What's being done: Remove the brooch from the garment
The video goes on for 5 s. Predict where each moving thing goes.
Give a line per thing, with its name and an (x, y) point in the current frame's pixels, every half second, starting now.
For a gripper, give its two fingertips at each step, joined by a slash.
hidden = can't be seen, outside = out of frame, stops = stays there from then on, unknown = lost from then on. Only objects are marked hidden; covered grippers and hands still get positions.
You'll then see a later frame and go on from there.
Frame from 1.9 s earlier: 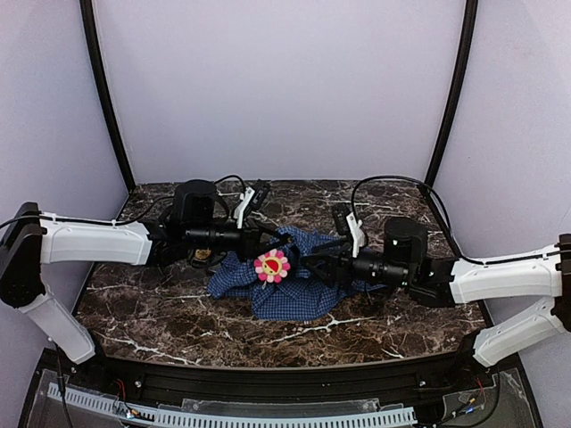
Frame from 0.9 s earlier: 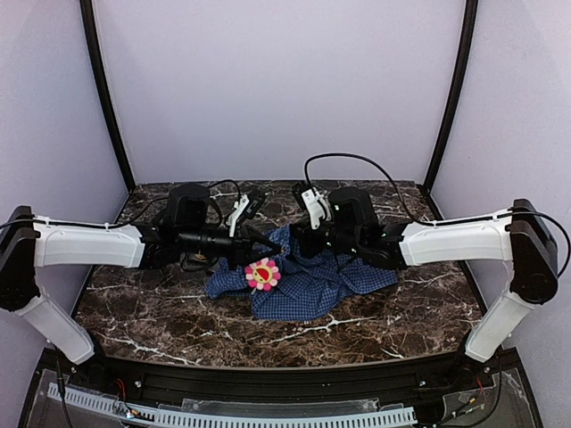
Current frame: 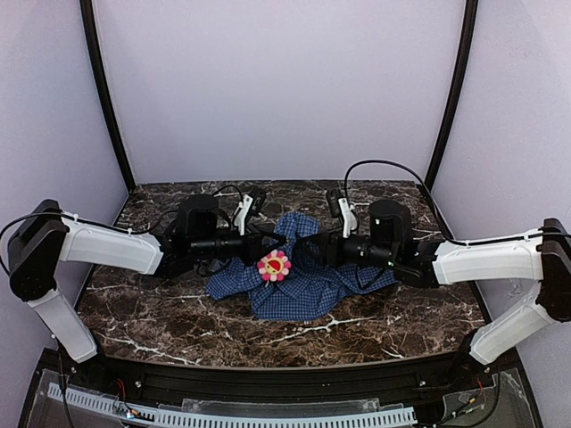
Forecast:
blue checked shirt: (299, 276) (298, 279) (297, 281) (297, 281) (300, 272) (305, 242) (302, 247) (301, 251) stops
pink flower brooch: (274, 266) (279, 284) (285, 302) (289, 306) (288, 288) (306, 207) (294, 205) (290, 210) (299, 209) (302, 203) (301, 202)
left gripper: (286, 238)/(286, 242) (285, 243)/(285, 247) (289, 261)/(289, 264) (293, 271)/(292, 275) (292, 245)/(291, 249) (293, 156)/(292, 159) (285, 151)/(285, 154) (284, 155)/(284, 159) (278, 161)/(278, 165) (291, 172)/(291, 176) (308, 190)/(307, 194)
right gripper: (297, 240)/(297, 243) (294, 246)/(294, 250) (293, 246)/(293, 250) (293, 247)/(293, 250) (299, 216)/(299, 219) (295, 144)/(295, 148) (299, 150)/(299, 153) (295, 170)/(295, 174) (301, 178)/(301, 182) (305, 175)/(305, 179) (306, 174)/(306, 177)

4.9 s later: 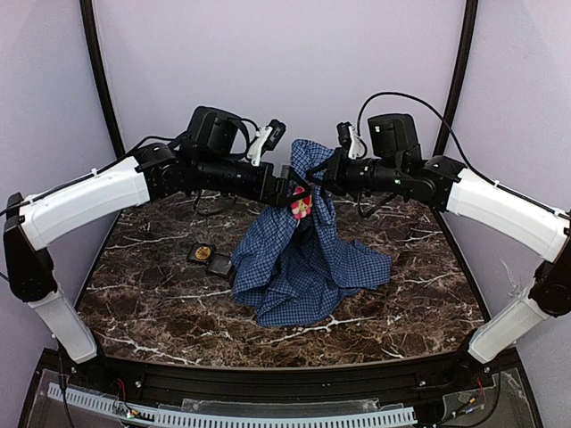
blue checked shirt: (302, 252) (305, 252) (302, 254) (302, 258) (301, 262) (301, 265) (300, 271) (299, 275) stops
pink flower brooch: (301, 202) (301, 202) (295, 205) (295, 207) (294, 209) (292, 213) (291, 231) (291, 250) (292, 255) (294, 259) (301, 254)
left gripper: (310, 189)/(310, 193) (301, 193)/(299, 197) (294, 195)/(292, 199) (293, 197)/(291, 201) (292, 198)/(290, 203) (290, 202)/(289, 206) (261, 212)/(259, 216) (239, 217)/(235, 224) (256, 213)/(245, 226) (269, 212)/(254, 229) (267, 226)/(258, 235)
right gripper: (306, 174)/(306, 177) (306, 174)/(306, 177) (311, 171)/(311, 175) (311, 189)/(311, 193) (307, 196)/(308, 205) (302, 198)/(304, 211) (298, 207)/(299, 215) (294, 215)/(294, 218) (291, 218)/(291, 222) (288, 220)/(289, 225) (292, 216)/(293, 220)

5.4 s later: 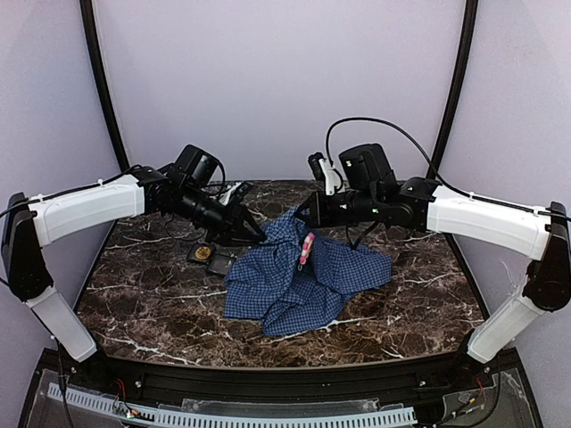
blue checked shirt: (300, 276) (314, 254) (329, 232) (337, 226) (337, 227) (334, 228) (331, 231) (331, 235) stops
pink flower brooch: (307, 248) (333, 209) (359, 171) (344, 174) (331, 186) (309, 181) (289, 194) (299, 215) (305, 221) stops
left gripper: (266, 237)/(262, 241) (272, 204)/(270, 208) (278, 170)/(277, 176) (311, 167)/(310, 173) (329, 181)/(327, 186) (304, 177)/(303, 181) (273, 167)/(273, 171) (281, 166)/(281, 169) (300, 171)/(299, 175) (301, 185)/(299, 191) (296, 194)/(295, 198)
right gripper: (295, 211)/(296, 215) (317, 176)/(318, 180) (339, 141)/(340, 146) (330, 141)/(331, 145) (323, 145)/(324, 150) (322, 153)/(323, 157) (323, 163)/(324, 167) (320, 165)/(321, 169) (312, 168)/(313, 172) stops

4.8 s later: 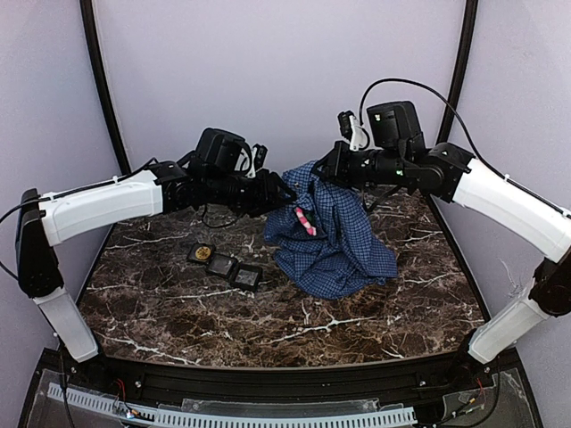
blue checked shirt: (328, 235) (329, 237) (326, 239) (324, 241) (321, 244) stops
pink flower brooch: (305, 221) (304, 227) (296, 225) (287, 223) (284, 223) (282, 224) (283, 223) (287, 224) (290, 225) (294, 225) (296, 225)
left gripper: (296, 194)/(295, 199) (296, 193)/(295, 196) (293, 184)/(293, 188) (287, 179)/(287, 183) (291, 178)/(291, 182) (292, 180)/(292, 184) (294, 180)/(294, 184) (294, 180)/(294, 183) (294, 179)/(294, 183) (297, 185)/(297, 189) (301, 191)/(300, 195)
right gripper: (312, 169)/(313, 172) (309, 175)/(310, 178) (312, 174)/(313, 177) (317, 174)/(318, 177) (319, 167)/(319, 170) (311, 172)/(312, 177) (300, 182)/(300, 186) (302, 183)/(303, 187) stops

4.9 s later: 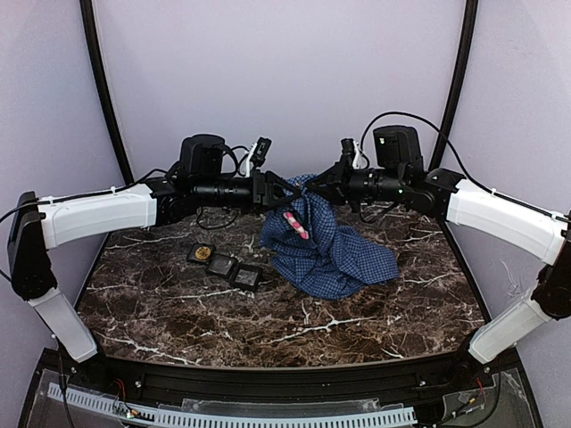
pink flower brooch: (296, 225) (293, 226) (286, 229) (280, 232) (280, 237) (279, 241) stops
left gripper: (301, 192)/(300, 195) (298, 192)/(297, 195) (292, 195)/(291, 199) (287, 199)/(286, 203) (288, 205)/(286, 209) (288, 210)/(286, 214) stops
right gripper: (305, 184)/(306, 187) (306, 181)/(307, 185) (307, 176)/(308, 181) (308, 174)/(309, 179) (298, 186)/(299, 193) (290, 196)/(292, 203) stops

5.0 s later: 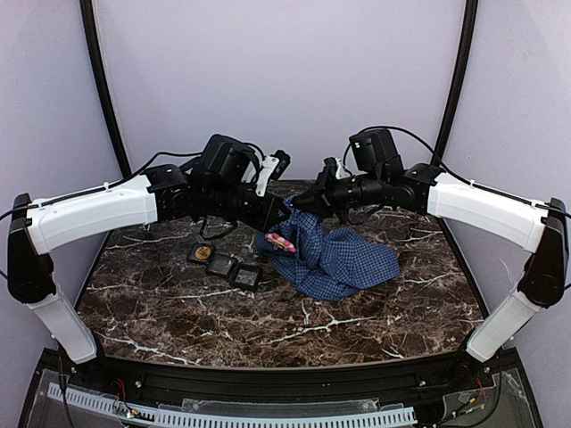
right gripper: (292, 201)/(293, 204) (292, 200)/(293, 204) (298, 198)/(299, 201) (303, 197)/(304, 201) (302, 199)/(303, 205) (298, 201)/(299, 207) stops

